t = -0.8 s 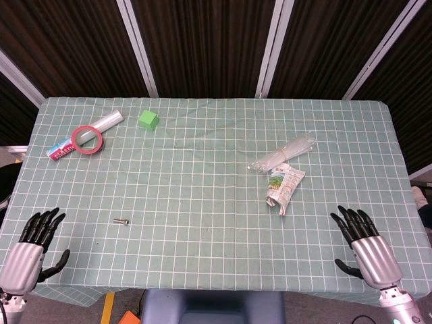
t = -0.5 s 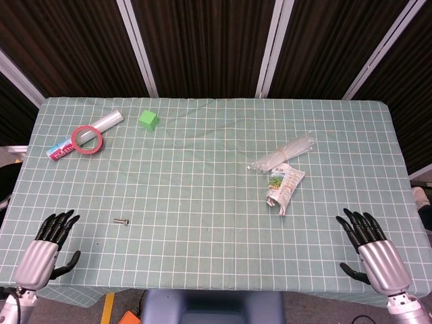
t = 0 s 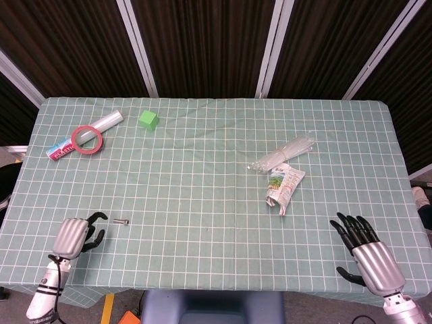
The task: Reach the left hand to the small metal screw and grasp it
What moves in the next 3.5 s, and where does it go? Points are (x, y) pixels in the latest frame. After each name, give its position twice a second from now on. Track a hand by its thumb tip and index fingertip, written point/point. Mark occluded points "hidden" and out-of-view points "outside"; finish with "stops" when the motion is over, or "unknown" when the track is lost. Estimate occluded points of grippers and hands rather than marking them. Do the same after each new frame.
small metal screw: (121, 221) (121, 221) (121, 221) (122, 221) (124, 220) (128, 221) (132, 223) (133, 223)
left robot hand: (103, 230)/(107, 218) (112, 226)/(115, 216) (117, 222)/(119, 216) (117, 222)/(119, 218) (119, 221)/(120, 218) (124, 223)/(124, 219) (128, 226)/(129, 219) (129, 227)/(132, 215)

